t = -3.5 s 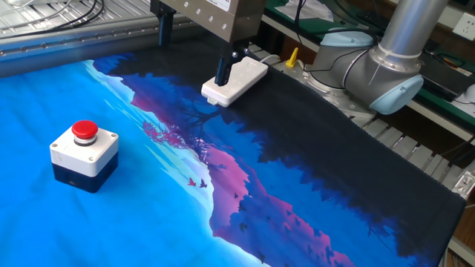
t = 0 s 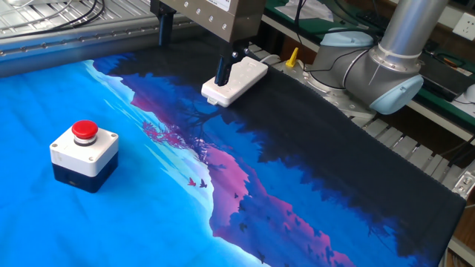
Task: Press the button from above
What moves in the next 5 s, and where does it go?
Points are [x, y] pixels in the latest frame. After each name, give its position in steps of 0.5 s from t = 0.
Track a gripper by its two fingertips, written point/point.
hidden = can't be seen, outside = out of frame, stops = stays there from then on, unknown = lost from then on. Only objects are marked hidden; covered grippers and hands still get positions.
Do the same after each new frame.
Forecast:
gripper: [221, 81]/[168, 46] [203, 58]/[200, 55] [219, 44]/[216, 41] [209, 55]/[206, 53] [213, 68]/[210, 65] [202, 64]/[200, 61] [209, 54]/[206, 52] [211, 53]/[209, 50] [211, 60]/[208, 58] [208, 66]/[204, 64] [207, 58]/[203, 56]

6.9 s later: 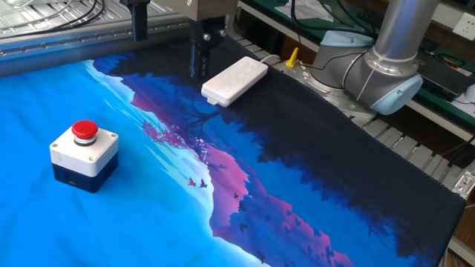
gripper: [173, 57]/[169, 55] [171, 57]/[168, 54] [167, 58]/[163, 56] [186, 90]/[146, 68] [172, 94]/[142, 79] [157, 88]/[143, 80] [152, 80]/[147, 77] [150, 77]/[146, 74] [143, 76]/[139, 73] [136, 78]/[131, 75] [131, 79]/[127, 76]

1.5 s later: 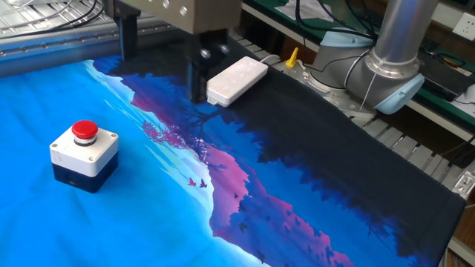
gripper: [186, 89]/[146, 67] [173, 94]/[143, 79] [157, 88]/[143, 80] [152, 80]/[147, 78] [150, 77]/[146, 74] [144, 76]/[140, 73] [136, 78]/[131, 75] [132, 79]/[127, 76] [126, 81]/[122, 78] [121, 84]/[117, 81] [119, 88]/[115, 86]

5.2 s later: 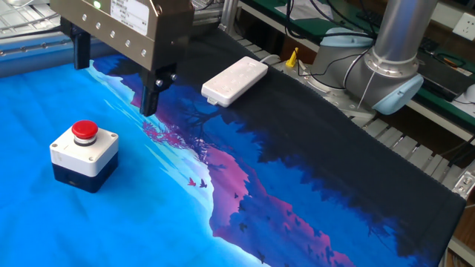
gripper: [117, 92]/[113, 89] [114, 101]/[110, 98] [104, 108]/[100, 105] [92, 103]/[88, 101] [105, 103]/[100, 100] [114, 100]/[110, 98] [115, 103]/[111, 101] [114, 105]/[110, 102] [113, 108]/[109, 106] [110, 116]/[106, 114] [126, 123]/[99, 109]

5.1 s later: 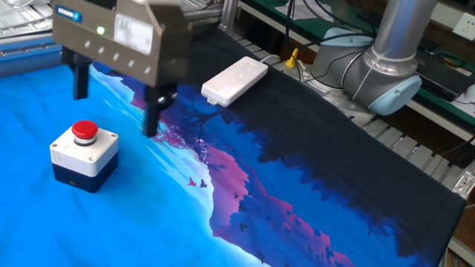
gripper: [131, 123]/[104, 110] [191, 124]/[112, 95] [179, 116]/[105, 89] [155, 104]/[82, 66] [131, 100]/[89, 76] [134, 96]/[96, 74] [106, 87]/[101, 83] [158, 127]/[84, 84] [149, 124]/[63, 76] [104, 91]/[86, 79] [104, 86]/[86, 74]

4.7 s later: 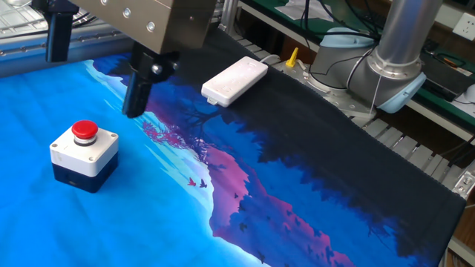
gripper: [103, 88]/[85, 77] [104, 86]/[86, 74] [106, 84]/[88, 73] [103, 75]/[98, 72] [130, 76]/[125, 73] [127, 83]/[122, 81] [103, 85]/[99, 83] [84, 89]/[80, 86] [87, 107]/[83, 104] [96, 115]/[92, 113] [100, 111]/[96, 109]

